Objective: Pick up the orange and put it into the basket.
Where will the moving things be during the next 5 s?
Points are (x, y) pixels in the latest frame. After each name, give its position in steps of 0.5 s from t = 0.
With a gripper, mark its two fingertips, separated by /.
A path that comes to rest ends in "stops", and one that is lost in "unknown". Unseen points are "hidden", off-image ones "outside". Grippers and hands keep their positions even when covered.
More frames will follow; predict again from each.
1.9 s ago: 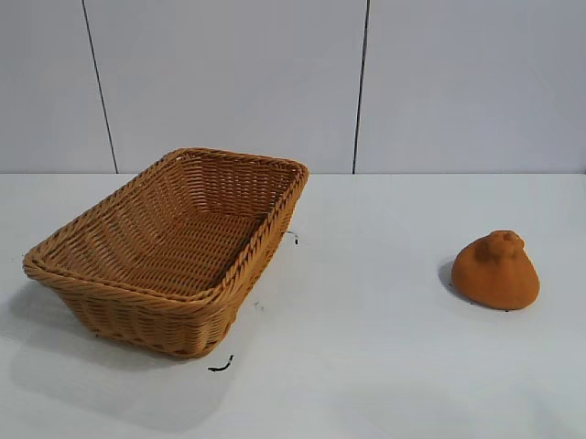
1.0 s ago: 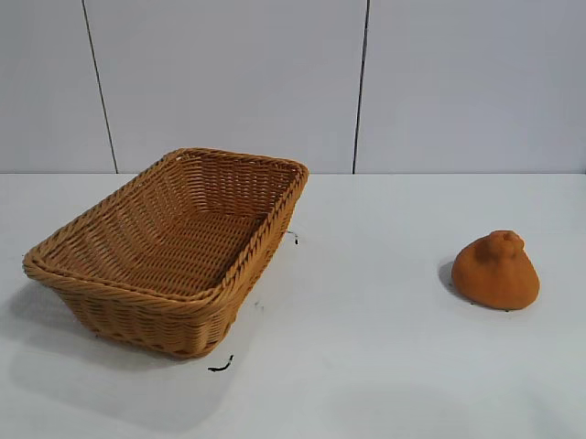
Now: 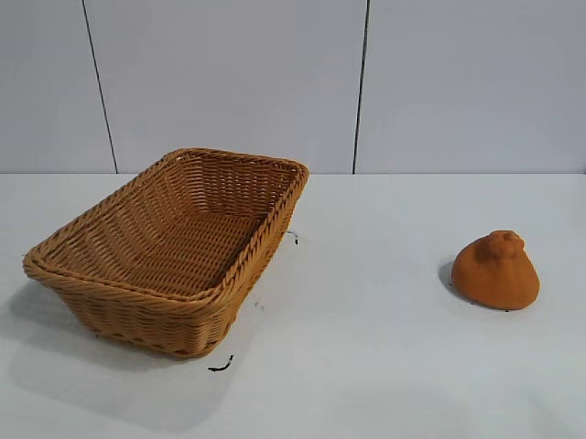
brown wicker basket: (168, 251) (168, 251) (168, 251) (168, 251) (168, 251) (168, 251) (168, 251) (169, 248) (181, 222) (203, 182) (214, 190)
left gripper: outside outside outside (30, 79)/(0, 163) (100, 145)/(8, 233) (133, 231)/(35, 318) (143, 285)/(64, 365) (136, 291)/(96, 344) (111, 249)/(91, 283) (93, 201)/(75, 210) (101, 194)/(75, 187)

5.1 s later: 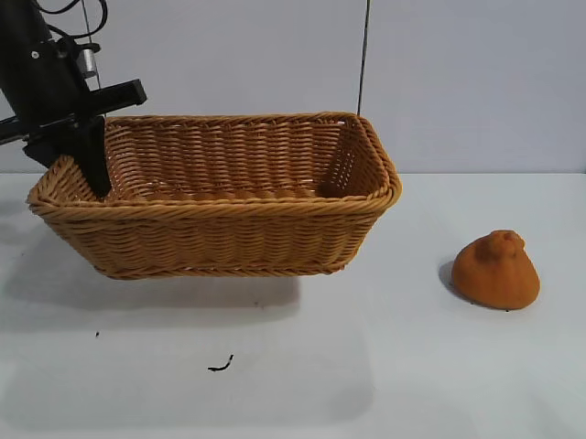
brown wicker basket: (215, 195) (220, 241) (221, 251) stops
left gripper: (103, 196)/(76, 187) (114, 237)/(87, 227) (129, 246)/(78, 238) (137, 194)/(63, 201) (140, 153)/(53, 171) outside outside outside outside outside outside

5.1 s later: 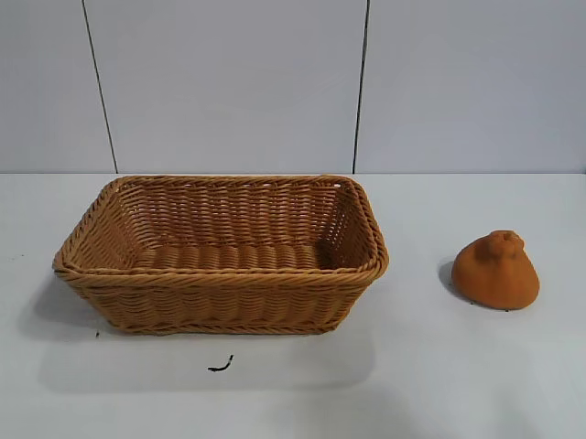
orange with knobby top: (495, 272) (495, 272) (495, 272) (498, 255) (500, 238) (485, 154) (372, 114) (270, 176) (250, 245) (252, 260) (251, 259)
right gripper: outside outside (504, 172)/(584, 174) (499, 196)/(559, 194) (494, 221)/(533, 214) (473, 154)/(508, 143) (362, 116)/(397, 100) (261, 178)/(292, 164) (227, 238)/(279, 225) (220, 172)/(304, 163) (317, 97)/(402, 96)

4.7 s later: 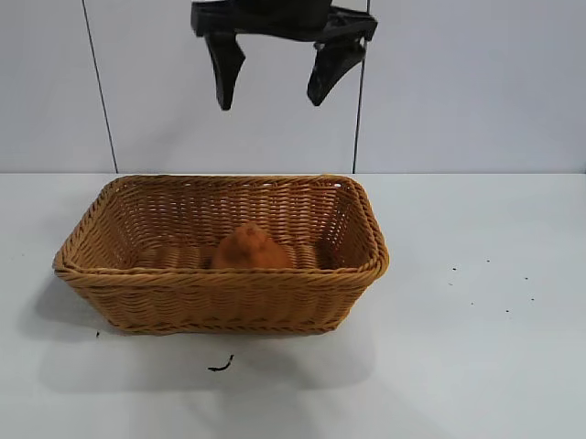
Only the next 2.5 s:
right gripper: (225, 110)/(315, 104) (384, 89)/(467, 90) (445, 108)/(541, 109) (480, 119)/(582, 119) outside outside

